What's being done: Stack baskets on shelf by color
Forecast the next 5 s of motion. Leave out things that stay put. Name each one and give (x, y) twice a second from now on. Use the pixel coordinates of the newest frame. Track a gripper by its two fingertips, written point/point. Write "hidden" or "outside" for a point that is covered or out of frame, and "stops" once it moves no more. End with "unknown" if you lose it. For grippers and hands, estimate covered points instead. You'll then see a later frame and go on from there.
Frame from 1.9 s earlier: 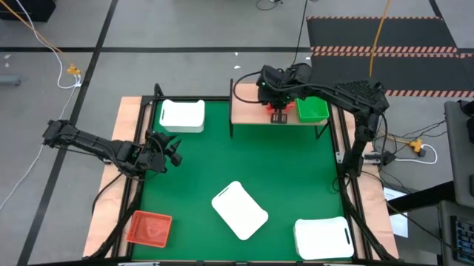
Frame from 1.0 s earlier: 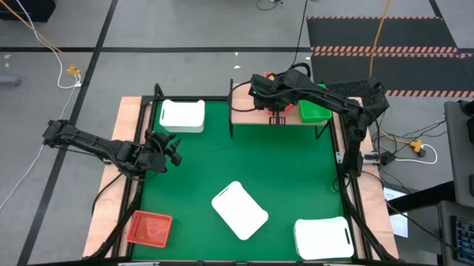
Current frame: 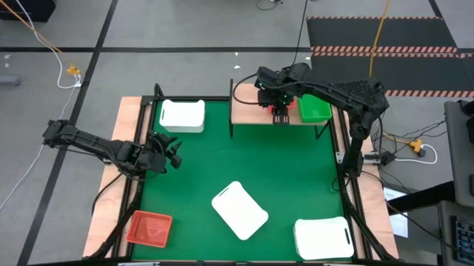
robot's left gripper: (178, 138)/(182, 142) (177, 138)/(181, 142) (177, 138)/(181, 142) (177, 138)/(181, 142) (177, 138)/(181, 142) (178, 140)/(182, 144) (179, 156)/(183, 160) (180, 177)/(181, 183) (170, 193)/(171, 199) (165, 194)/(166, 201) (166, 192)/(167, 198)
robot's right gripper: (275, 111)/(275, 103) (278, 116)/(278, 111) (276, 117)/(276, 116) (275, 123)/(276, 121) (274, 109)/(274, 104) (246, 144)/(245, 136) (211, 189)/(208, 180) (185, 212)/(180, 203) (178, 216)/(174, 208) (172, 218)/(167, 211) (174, 221)/(169, 215)

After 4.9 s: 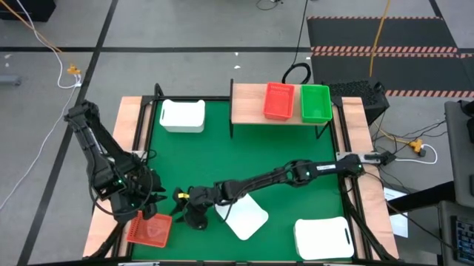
red plastic basket: (150, 228) (150, 228) (150, 228) (150, 228) (158, 222) (169, 233) (179, 245) (192, 240) (200, 235) (216, 200) (244, 117)
robot's left gripper: (166, 191)/(167, 198) (160, 207)/(162, 212) (165, 235)/(169, 240) (168, 227)/(172, 231) (163, 240)/(163, 240) (151, 246)/(151, 247) (159, 247)/(159, 247) (173, 238)/(173, 238) (180, 232)/(179, 232) (191, 204)/(185, 214) (188, 177)/(188, 189)
robot's right gripper: (174, 222)/(169, 216) (174, 211)/(170, 204) (211, 167)/(211, 163) (246, 161)/(246, 157) (248, 182)/(247, 178) (226, 209)/(224, 201) (218, 236)/(212, 230) (216, 236)/(210, 229) (221, 234)/(220, 233) (227, 208)/(227, 208) (254, 130)/(254, 130)

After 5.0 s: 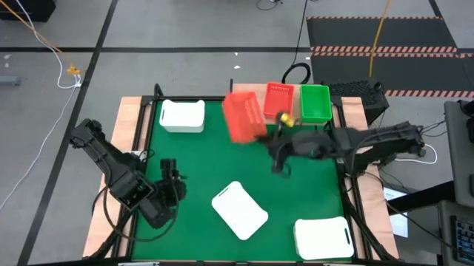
red plastic basket: (244, 117) (270, 88) (281, 97) stops
white plastic basket: (240, 211) (240, 211) (240, 211) (240, 211) (240, 211) (240, 211) (240, 211) (240, 211) (241, 178) (243, 124) (246, 82)
robot's left gripper: (188, 177)/(188, 189) (191, 167)/(192, 175) (205, 150)/(206, 157) (204, 139)/(205, 146) (204, 138)/(205, 146) (203, 138)/(205, 146) (207, 141)/(208, 149) (207, 166)/(207, 175) (206, 164)/(206, 172) (206, 157)/(207, 165) (205, 128)/(208, 135)
robot's right gripper: (254, 130)/(254, 130) (269, 104)/(269, 104) (279, 110)/(279, 110) (283, 113)/(283, 113) (289, 111)/(289, 109) (286, 114)/(287, 110) (251, 196)/(250, 193) (260, 233)/(255, 223) (260, 230)/(258, 226) (251, 193)/(251, 193) (251, 102)/(251, 102)

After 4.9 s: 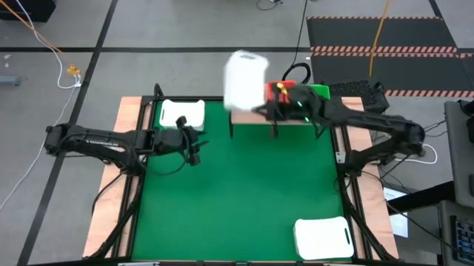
white plastic basket: (245, 81) (249, 87) (251, 92) (250, 94) (249, 97) stops
white plastic basket: (324, 238) (324, 238) (324, 238) (324, 238) (324, 238) (324, 238) (324, 238) (319, 232) (272, 198) (264, 193) (264, 192)
robot's left gripper: (206, 133)/(209, 140) (200, 115)/(203, 122) (198, 113)/(201, 120) (198, 113)/(201, 120) (200, 119)/(203, 126) (204, 129)/(207, 135) (203, 136)/(206, 142) stops
robot's right gripper: (251, 111)/(251, 111) (251, 104)/(250, 104) (254, 115)/(254, 115) (252, 117)/(252, 114) (254, 147)/(253, 140) (274, 212)/(274, 211) (309, 216)/(310, 213) (304, 218)/(305, 214) (266, 175)/(268, 173) (269, 198)/(267, 190) (275, 219)/(272, 210)

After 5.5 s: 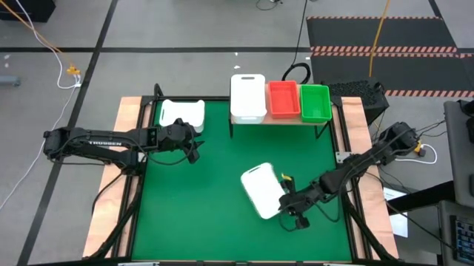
white plastic basket: (264, 191) (242, 182) (241, 93) (250, 77) (250, 84) (250, 89) (250, 93) stops
white plastic basket: (182, 116) (182, 116) (182, 116) (182, 116) (182, 116) (182, 116) (182, 116) (182, 118) (182, 121) (185, 126) (184, 128)
robot's left gripper: (201, 134)/(204, 141) (201, 133)/(204, 140) (201, 133)/(204, 140) (202, 133)/(205, 139) (202, 133)/(205, 139) (202, 133)/(205, 139) (202, 133)/(205, 139) (197, 131)/(200, 137) (187, 122)/(190, 128) (186, 117)/(188, 121) (179, 122)/(187, 129)
robot's right gripper: (279, 213)/(278, 211) (258, 214)/(258, 214) (241, 118)/(241, 118) (251, 104)/(251, 104) (252, 108)/(252, 108) (254, 108)/(254, 108) (253, 109)/(253, 108) (253, 96)/(255, 86) (259, 111)/(260, 102) (254, 123)/(254, 114) (254, 124)/(254, 115)

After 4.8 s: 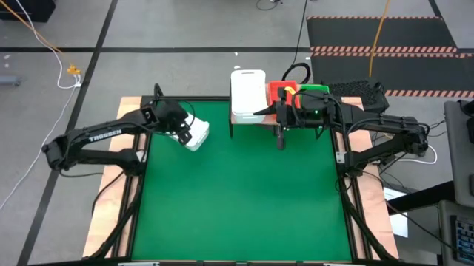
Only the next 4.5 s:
white plastic basket: (184, 128) (184, 128) (187, 134) (194, 145) (215, 173) (220, 179) (220, 185) (226, 183) (227, 170) (228, 125)
robot's left gripper: (186, 122)/(190, 128) (160, 103)/(172, 108) (167, 112)/(172, 114) (184, 128)/(184, 128) (208, 153)/(208, 153) (212, 159)/(212, 159) (215, 163)/(215, 163) (216, 160)/(218, 165) (207, 149)/(209, 156) (194, 137)/(198, 144)
robot's right gripper: (254, 124)/(254, 115) (253, 124)/(254, 115) (254, 125)/(255, 116) (252, 166)/(250, 158) (231, 197)/(228, 189) (230, 205)/(227, 198) (231, 204)/(228, 197) (236, 208)/(233, 202) (241, 209)/(241, 209) (237, 154)/(237, 154)

